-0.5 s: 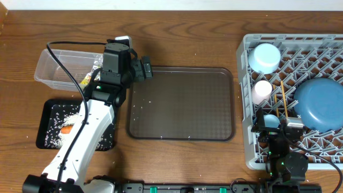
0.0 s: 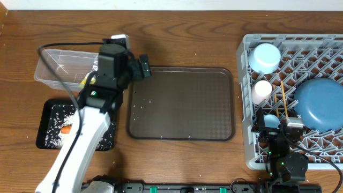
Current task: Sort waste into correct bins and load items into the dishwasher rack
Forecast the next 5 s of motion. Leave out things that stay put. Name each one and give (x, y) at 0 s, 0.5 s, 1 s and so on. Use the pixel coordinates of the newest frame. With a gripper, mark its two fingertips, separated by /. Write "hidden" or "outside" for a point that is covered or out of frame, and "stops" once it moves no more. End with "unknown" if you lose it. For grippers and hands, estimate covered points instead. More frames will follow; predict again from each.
robot's left gripper: (119, 59)/(146, 56) (92, 55)/(126, 55) (73, 104)/(109, 106) (86, 118)/(117, 118) (91, 105)/(120, 105) (97, 105)/(124, 104) (95, 110)/(121, 107) (99, 108)/(127, 110) stops

